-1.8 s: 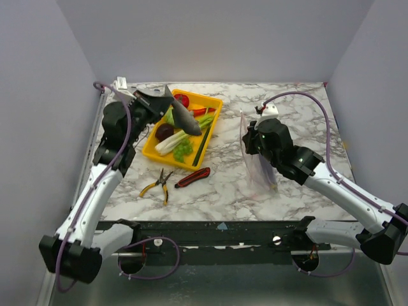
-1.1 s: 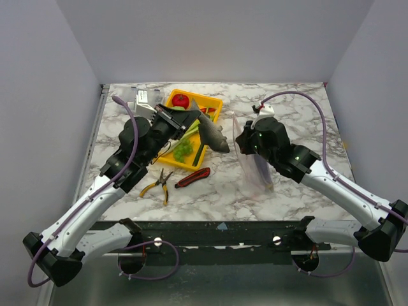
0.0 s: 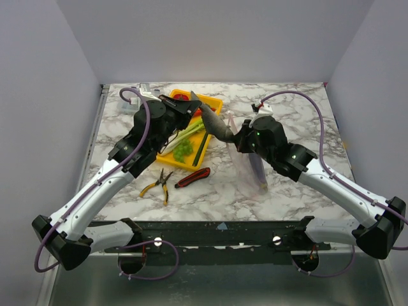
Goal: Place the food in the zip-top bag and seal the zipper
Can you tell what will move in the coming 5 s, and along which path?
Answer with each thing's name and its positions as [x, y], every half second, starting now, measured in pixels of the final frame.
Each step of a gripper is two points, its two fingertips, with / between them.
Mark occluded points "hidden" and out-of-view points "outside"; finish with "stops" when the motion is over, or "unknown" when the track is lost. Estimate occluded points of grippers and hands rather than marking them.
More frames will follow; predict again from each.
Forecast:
grey toy fish: [214, 122] [211, 129] [210, 128] [211, 134] [214, 146] [218, 153] [220, 156] [222, 154] [225, 161] [251, 159] [262, 160]
clear zip-top bag: [248, 159] [247, 159] [242, 159] [237, 160] [231, 155] [229, 152] [229, 152] [229, 147] [233, 148] [253, 144] [260, 150]
purple eggplant: [258, 169] [257, 169] [251, 169] [249, 170] [243, 166] [241, 163] [241, 162] [240, 162] [227, 166] hidden hidden
robot's left gripper: [200, 103]/[200, 102] [195, 113]/[196, 113] [193, 110]/[193, 110] [205, 111]/[205, 111] [207, 130]/[207, 130] [210, 144]/[217, 139] [190, 139]/[208, 132] [210, 151]/[216, 150] [237, 125]/[237, 125] [251, 127]/[252, 127] [198, 133]/[213, 132]
robot's right gripper: [233, 138]/[233, 138] [233, 138]/[233, 138] [228, 137]/[228, 137] [219, 143]/[219, 143] [220, 134]/[220, 134] [218, 133]/[218, 133] [221, 136]/[221, 136] [222, 132]/[222, 132] [253, 119]/[253, 119] [270, 118]/[270, 118] [263, 133]/[263, 133]

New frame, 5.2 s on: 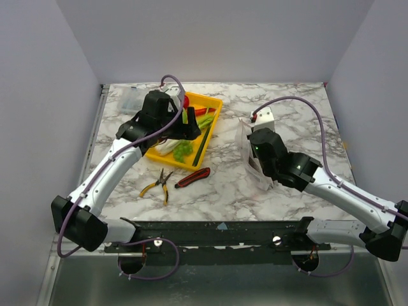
grey toy fish: [259, 164] [256, 167] [254, 167] [255, 167] [255, 167] [255, 167] [255, 168] [254, 168] [251, 168] [243, 167] [240, 165]
clear zip-top bag: [256, 156] [253, 157] [251, 157] [250, 157] [250, 157] [250, 157] [249, 157] [248, 157] [245, 156] [238, 153] [239, 151]
purple eggplant: hidden [263, 170] [261, 170] [262, 170] [262, 170] [262, 170] [262, 170] [261, 170] [258, 169] [248, 167] [245, 165]
green cabbage: [176, 117] [176, 117] [176, 117] [176, 118] [176, 119] [177, 120] [193, 129] [208, 136] [220, 141] [212, 147] [204, 144]
robot's left gripper: [181, 130]/[199, 132] [160, 126]/[179, 126] [181, 108]/[194, 104] [186, 103]/[203, 94] [169, 114]/[188, 114] [175, 114]/[175, 114] [177, 107]/[178, 107] [205, 138]/[205, 138] [213, 140]/[213, 140] [210, 145]/[211, 145] [189, 136]/[190, 136]
robot's right gripper: [258, 137]/[258, 137] [251, 138]/[251, 138] [246, 140]/[246, 140] [243, 140]/[243, 140] [242, 140]/[242, 140] [242, 140]/[242, 140] [238, 140]/[238, 140] [233, 139]/[233, 139] [234, 135]/[234, 135] [223, 129]/[223, 129] [238, 130]/[238, 130]

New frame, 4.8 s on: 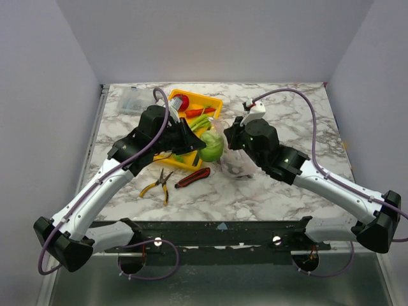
grey toy fish: [237, 164] [246, 167] [249, 167] [249, 166] [245, 160] [247, 157] [258, 165] [269, 173] stops
clear zip-top bag: [235, 151] [245, 151] [250, 150] [249, 150] [250, 146] [253, 145] [256, 154] [259, 162] stops
purple eggplant: [242, 164] [250, 165] [253, 166] [253, 166] [248, 161] [249, 160] [263, 165] [277, 170] stops
green cabbage: [210, 146] [193, 141] [190, 136] hidden hidden [196, 132] hidden hidden [196, 132] stops
robot's left gripper: [203, 144]/[204, 144] [181, 135]/[181, 135] [173, 136]/[191, 131] [229, 139]/[240, 140] [246, 138]/[248, 138] [263, 115]/[263, 115] [233, 154]/[233, 154] [225, 151]/[228, 151] [211, 140]/[226, 141] [184, 127]/[204, 127] [186, 130]/[205, 129]
robot's right gripper: [226, 130]/[226, 130] [248, 129]/[248, 129] [249, 128]/[249, 128] [248, 128]/[248, 128] [250, 127]/[250, 127] [306, 116]/[306, 116] [271, 136]/[271, 136] [265, 137]/[265, 137] [259, 138]/[259, 138] stops

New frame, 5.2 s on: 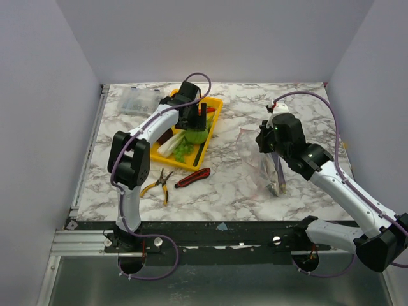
green cabbage: [196, 133] [196, 125] [231, 144] [240, 140] [241, 140] [244, 150] [250, 155] [257, 156] stops
robot's left gripper: [187, 129]/[203, 129] [193, 121]/[194, 121] [225, 138]/[226, 138] [234, 135]/[237, 135] [236, 135]/[240, 136] [236, 144]/[246, 145] [227, 140]/[245, 144] [217, 151]/[233, 153] [188, 132]/[206, 132] [161, 124]/[181, 125] [157, 131]/[174, 133]
robot's right gripper: [258, 138]/[258, 138] [258, 138]/[258, 138] [256, 137]/[256, 137] [255, 135]/[255, 135] [255, 133]/[255, 133] [254, 128]/[254, 128] [255, 129]/[255, 129] [255, 128]/[255, 128] [259, 127]/[259, 127] stops

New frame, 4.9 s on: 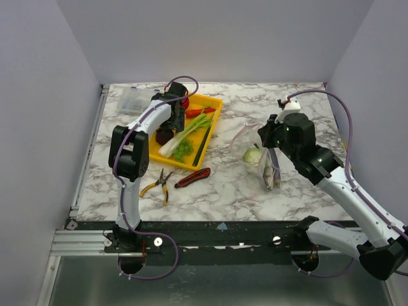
grey toy fish: [268, 170] [268, 170] [268, 170] [268, 170] [268, 169] [268, 167] [264, 166] [262, 165] [262, 164] [246, 161] [229, 167]
clear zip-top bag: [257, 157] [257, 157] [257, 157] [258, 157] [259, 156] [258, 154] [256, 152] [254, 152] [253, 151] [252, 146] [245, 153]
purple eggplant: [275, 166] [275, 166] [275, 166] [274, 166] [274, 166] [273, 164] [269, 163] [267, 163] [266, 163] [249, 164] [231, 168]
green cabbage: [254, 157] [254, 157] [254, 157] [253, 158] [253, 156] [254, 155] hidden hidden [247, 152] [249, 147] [243, 154]
dark red apple: [164, 136] [165, 133] [166, 128] [201, 134] [236, 144] [246, 149] [247, 149] [246, 153] [247, 157] [251, 155] [249, 168]
robot's left gripper: [158, 130]/[175, 131] [157, 131]/[171, 132] [155, 115]/[170, 115] [195, 133]/[207, 133] [232, 139]/[242, 140] [242, 144]/[253, 145] [241, 144]/[253, 145] [234, 145]/[251, 149] [220, 140]/[239, 146] [246, 128]/[246, 128] [244, 136]/[244, 136]
robot's right gripper: [260, 130]/[260, 130] [260, 130]/[260, 130] [260, 130]/[260, 130] [260, 131]/[260, 131] [260, 131]/[260, 131] [257, 129]/[257, 129] [256, 124]/[256, 124] [256, 124]/[256, 124] [257, 124]/[257, 124] [274, 117]/[274, 117] [270, 129]/[270, 129]

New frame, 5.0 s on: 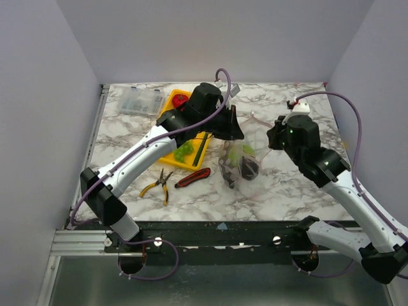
grey toy fish: [228, 166] [243, 169] [247, 168] [252, 167] [255, 166] [259, 165] [258, 162] [258, 159] [259, 159] [258, 156] [261, 143]
clear zip-top bag: [245, 153] [250, 152] [254, 151] [256, 150] [257, 150] [259, 149] [258, 146] [258, 144] [259, 144] [258, 142] [261, 130]
purple eggplant: [230, 168] [245, 171] [249, 170] [255, 169] [258, 168] [262, 167] [261, 164] [262, 162] [262, 161] [261, 159] [264, 146]
green cabbage: [242, 154] [246, 155] [247, 155] [250, 154] [251, 153] [252, 153] [252, 149] [252, 147] [253, 148] [251, 146] [254, 134]
dark red apple: [249, 168] [252, 168] [254, 169] [258, 169] [263, 167] [268, 166] [267, 164] [268, 162] [269, 162] [268, 160] [271, 147]
green onion: [204, 139] [204, 139] [204, 139] [204, 139] [204, 139] [204, 139] [205, 141] [205, 141] [205, 135] [206, 124] [210, 158]
robot's left gripper: [244, 136]/[244, 136] [241, 136]/[241, 136] [212, 128]/[226, 131] [175, 144]/[192, 146] [194, 125]/[203, 124] [200, 135]/[204, 135] [195, 148]/[204, 148] [199, 152]/[200, 152] [199, 145]/[199, 145] [198, 138]/[198, 138] [201, 177]/[201, 177]
robot's right gripper: [269, 131]/[269, 131] [272, 127]/[272, 127] [272, 125]/[272, 125] [271, 125]/[271, 125] [270, 126]/[270, 126] [269, 123]/[269, 123] [269, 118]/[269, 118] [270, 118]/[270, 118] [271, 118]/[271, 118] [269, 115]/[269, 115] [273, 100]/[273, 100]

